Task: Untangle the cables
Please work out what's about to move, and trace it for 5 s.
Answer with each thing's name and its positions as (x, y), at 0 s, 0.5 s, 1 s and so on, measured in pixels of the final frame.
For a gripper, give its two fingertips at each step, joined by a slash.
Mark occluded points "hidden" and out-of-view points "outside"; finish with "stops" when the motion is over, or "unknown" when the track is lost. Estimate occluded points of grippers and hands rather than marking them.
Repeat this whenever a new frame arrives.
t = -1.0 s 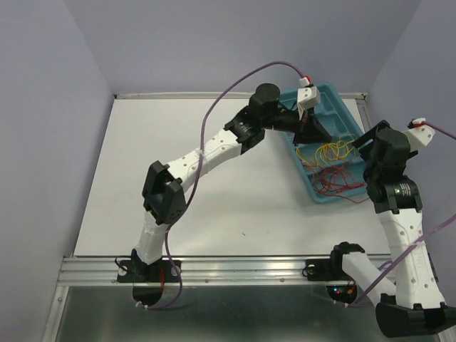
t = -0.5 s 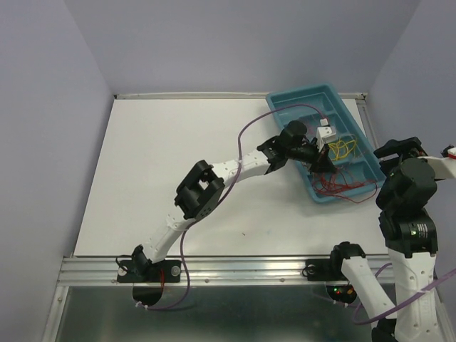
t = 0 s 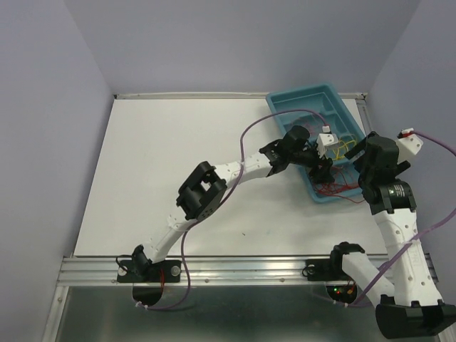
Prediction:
robot's left gripper: (329, 166)/(335, 181) (331, 159)/(336, 176) (318, 172)/(323, 187) (322, 180)/(325, 193) (319, 186)/(322, 197) (319, 186)/(322, 196) (320, 186)/(322, 196) (319, 183)/(323, 197) (318, 169)/(324, 191) (213, 111)/(235, 130) (162, 145)/(186, 156)
robot's right gripper: (359, 149)/(378, 167) (354, 169)/(370, 191) (377, 179)/(385, 199) (367, 176)/(373, 189) (368, 179)/(368, 179) (371, 159)/(371, 159) (360, 166)/(360, 166) (357, 172)/(358, 176) (360, 153)/(374, 171) (341, 155)/(359, 159) (327, 153)/(344, 152)

